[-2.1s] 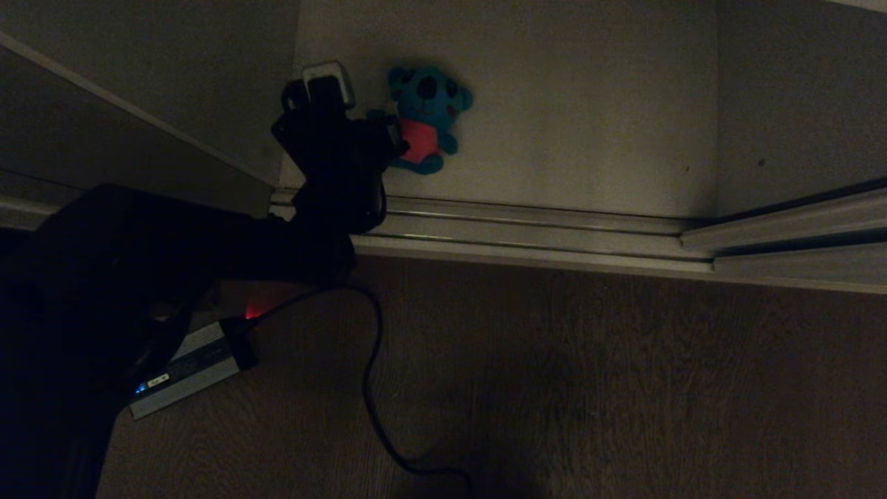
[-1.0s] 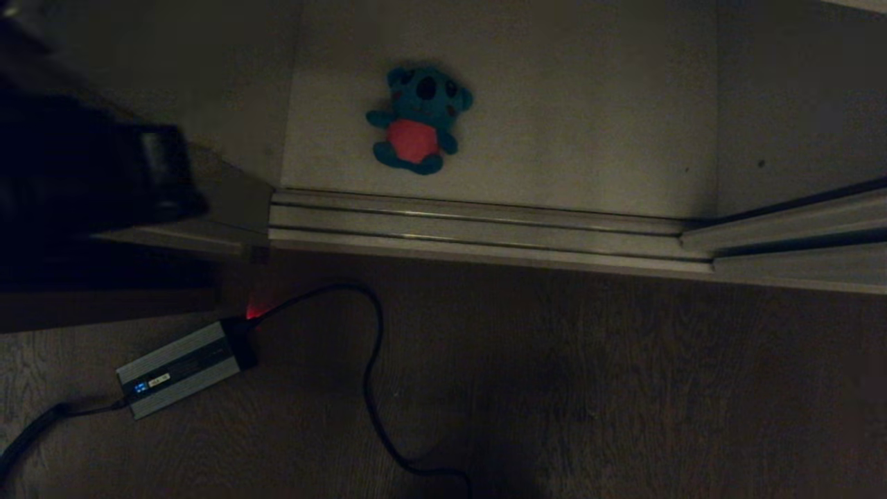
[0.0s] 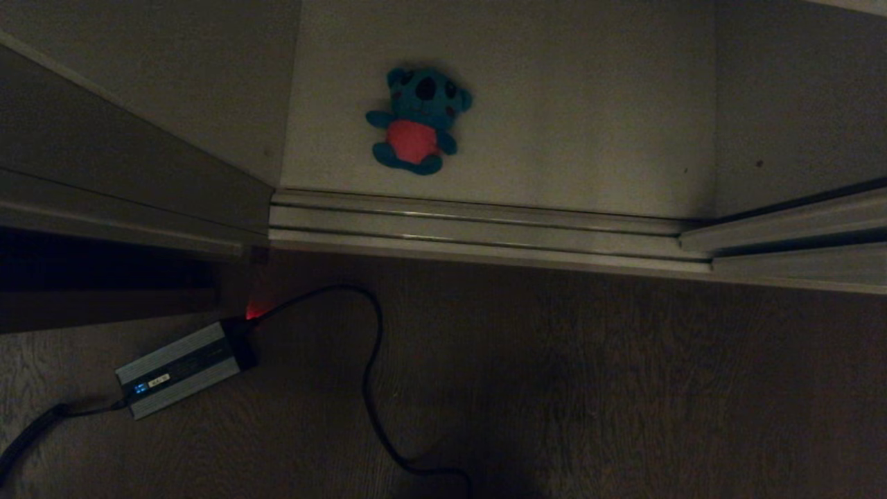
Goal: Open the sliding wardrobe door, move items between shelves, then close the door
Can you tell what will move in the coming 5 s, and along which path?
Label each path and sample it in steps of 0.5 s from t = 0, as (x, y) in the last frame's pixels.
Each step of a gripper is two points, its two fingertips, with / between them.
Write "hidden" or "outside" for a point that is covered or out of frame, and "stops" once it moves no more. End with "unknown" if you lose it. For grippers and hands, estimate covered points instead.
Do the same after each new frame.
pink panther plush toy: hidden hidden hidden hidden hidden hidden (432, 6) (441, 37) (443, 84) (446, 117) (446, 122)
blue koala plush toy: (419, 119) (419, 121) (419, 121) (419, 121) (420, 132) (424, 162) (428, 193) (430, 221) (433, 245) (435, 262) (435, 265)

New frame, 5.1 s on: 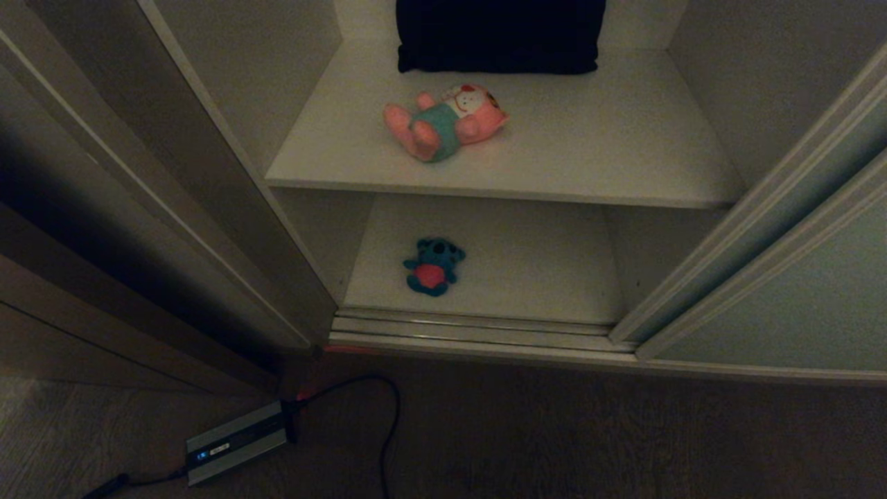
pink panther plush toy: (446, 122) (446, 122) (446, 122) (446, 122) (446, 122) (447, 124) (451, 128) (459, 135) (466, 142) (473, 124) (446, 55)
blue koala plush toy: (435, 265) (435, 265) (435, 265) (435, 265) (435, 265) (435, 266) (435, 272) (434, 280) (434, 288) stops
robot's left gripper: outside outside outside (239, 50)/(240, 49) (369, 88)/(408, 81) (388, 131)/(441, 126) (390, 126)/(449, 121) (402, 145)/(463, 141) (419, 155)/(450, 153) (432, 129)/(440, 129) (397, 67)/(406, 65)

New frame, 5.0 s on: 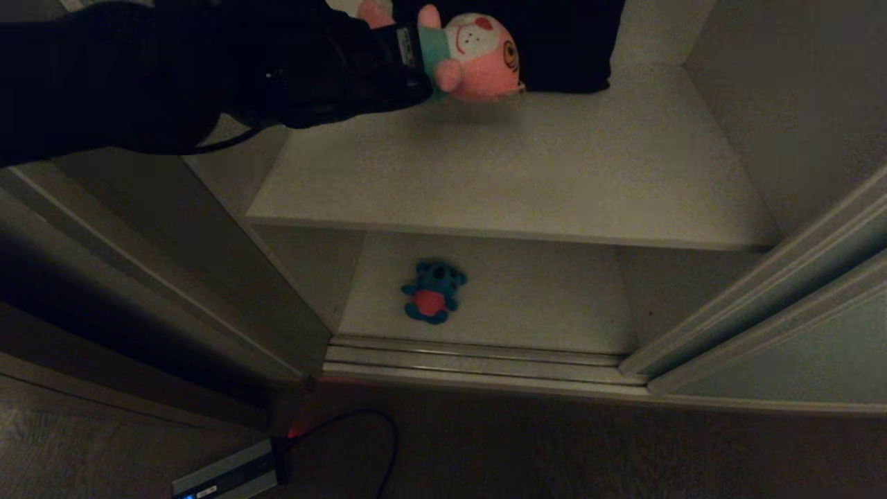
pink panther plush toy: (446, 55) (353, 30) (281, 179) (211, 341) (150, 482) (150, 477) (149, 474) stops
blue koala plush toy: (434, 291) (434, 291) (434, 292) (434, 292) (434, 292) (434, 292) (434, 292) (434, 292) (435, 289) (435, 277) (435, 270)
robot's left gripper: (397, 67)/(406, 65) (277, 14)/(289, 12) (8, 199)/(20, 201) outside outside outside stops

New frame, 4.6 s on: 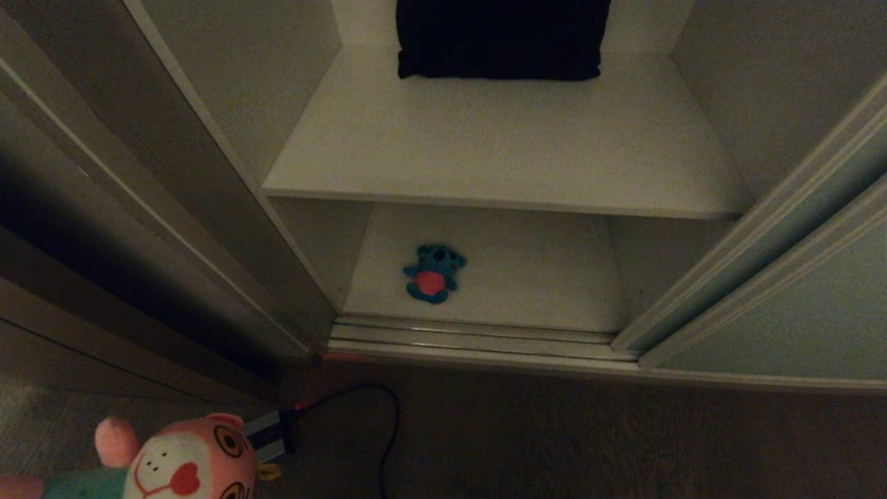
pink panther plush toy: (144, 471) (144, 471) (144, 471) (144, 471) (144, 471) (144, 471) (144, 471) (147, 473) (158, 475) (176, 450) (259, 389)
blue koala plush toy: (435, 273) (435, 269) (434, 252) (431, 229) (428, 203) (425, 175) (421, 146) (417, 120) stops
robot's left gripper: outside outside outside outside outside outside outside outside outside outside (177, 402)/(183, 407)

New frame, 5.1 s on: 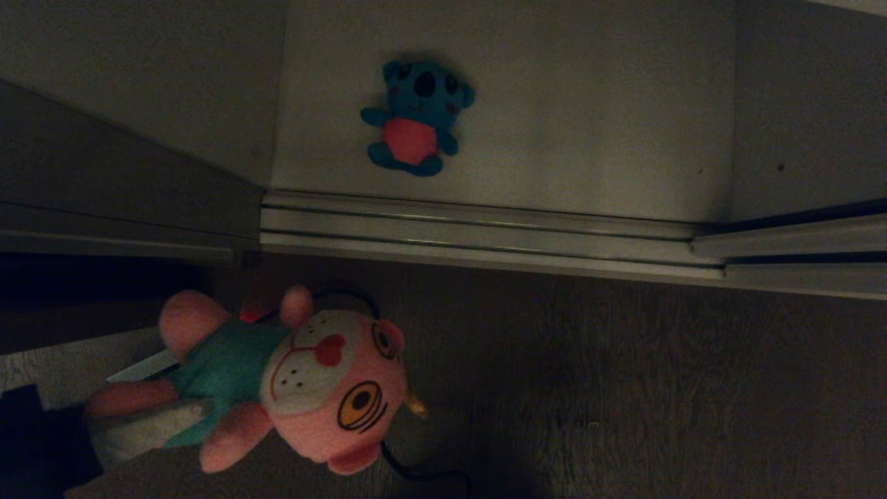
pink panther plush toy: (270, 381) (401, 312) (471, 225) (476, 141) (509, 132) (516, 144) (493, 131) (471, 119) (475, 117) stops
blue koala plush toy: (417, 118) (417, 118) (417, 118) (417, 118) (416, 117) (411, 114) (393, 106) (377, 100) stops
robot's left gripper: (196, 388)/(202, 393) (342, 312)/(349, 315) (421, 229)/(429, 229) (446, 157)/(455, 155) (480, 150)/(489, 147) (497, 182)/(504, 179) (474, 175)/(482, 172) (439, 157)/(446, 154) (448, 153)/(456, 150) (454, 147)/(462, 144) (448, 155)/(476, 146)

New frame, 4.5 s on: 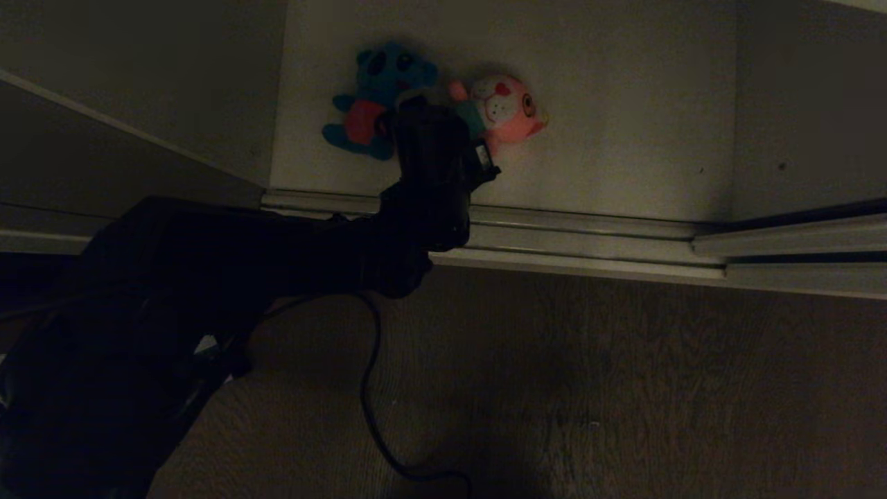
robot's left gripper: (454, 148)/(461, 145) (449, 154)/(474, 146) (438, 152)/(489, 137) (438, 143)/(490, 128) (449, 143)/(450, 143) (412, 184)/(413, 183) (298, 263)/(300, 263) (103, 337)/(105, 337) outside outside outside

